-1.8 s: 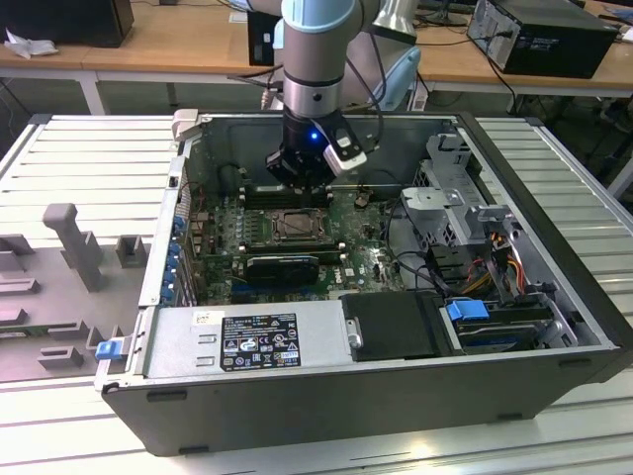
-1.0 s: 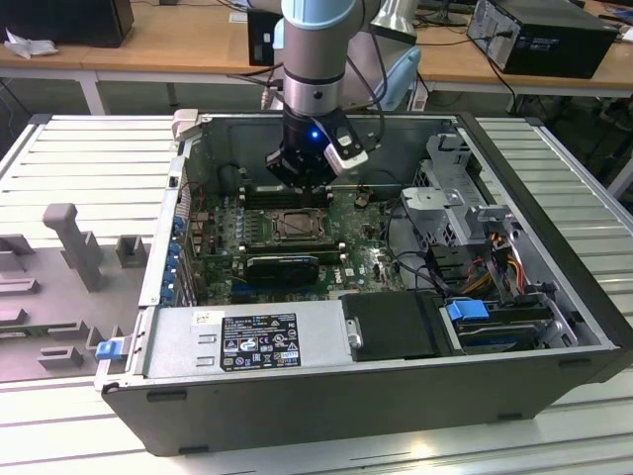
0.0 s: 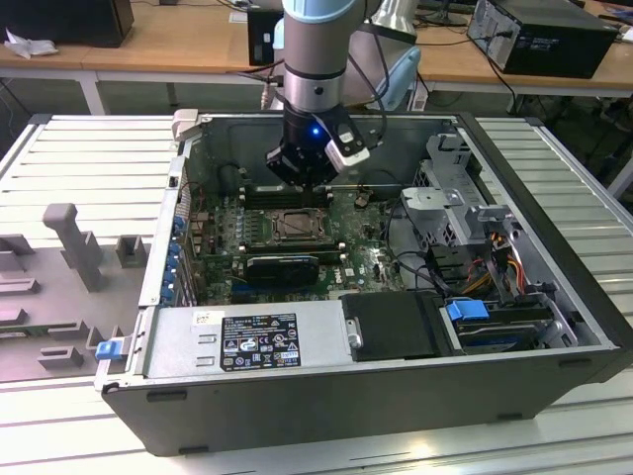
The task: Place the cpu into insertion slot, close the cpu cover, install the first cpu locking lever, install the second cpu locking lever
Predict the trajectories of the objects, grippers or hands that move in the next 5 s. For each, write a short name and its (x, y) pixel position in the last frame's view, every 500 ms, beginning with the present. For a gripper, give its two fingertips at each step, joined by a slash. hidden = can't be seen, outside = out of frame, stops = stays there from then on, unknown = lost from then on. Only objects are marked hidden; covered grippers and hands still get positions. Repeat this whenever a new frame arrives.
gripper: (306, 210)/(306, 210) (307, 201)/(307, 201) (308, 211)/(308, 211) (310, 226)/(310, 226) (311, 235)/(311, 236) (308, 234)/(307, 235) (297, 243)/(297, 243) (293, 249)/(293, 249) (284, 252)/(284, 252) (278, 253)/(277, 253) (275, 252)/(274, 252)

